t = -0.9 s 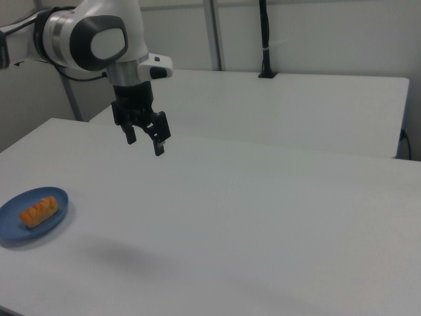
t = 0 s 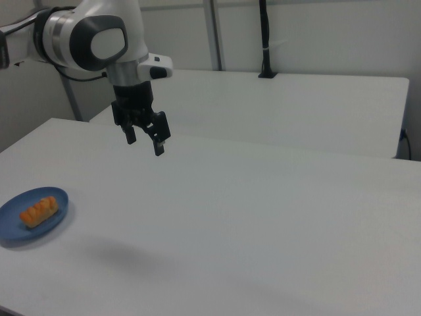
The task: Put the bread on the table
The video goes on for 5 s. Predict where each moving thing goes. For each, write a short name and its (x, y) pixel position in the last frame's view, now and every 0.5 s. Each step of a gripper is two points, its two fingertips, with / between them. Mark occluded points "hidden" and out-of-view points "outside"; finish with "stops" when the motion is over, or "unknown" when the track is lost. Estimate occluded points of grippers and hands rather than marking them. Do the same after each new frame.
golden bread roll: (39, 211) (39, 211) (39, 211) (39, 211) (39, 211) (39, 211) (38, 210) (38, 209) (50, 194) (72, 167) (103, 161)
gripper: (159, 154)/(134, 144) (154, 152)/(128, 143) (103, 136)/(79, 128) (61, 142)/(37, 135) (45, 165)/(23, 157) (37, 204)/(20, 194) (46, 218)/(30, 209) (42, 219)/(36, 215) (40, 203)/(36, 201) (52, 177)/(48, 176) (128, 160)/(124, 159)

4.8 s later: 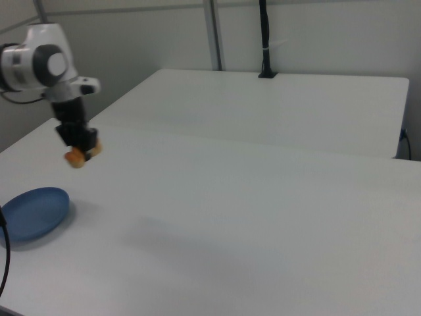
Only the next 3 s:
golden bread roll: (84, 153) (124, 169) (165, 185) (198, 198) stops
gripper: (91, 161)/(87, 160) (163, 171)/(158, 170) (200, 195)/(196, 195) (207, 205)/(196, 204) (213, 204)/(189, 202) (210, 182)/(186, 180) (175, 159)/(152, 153)

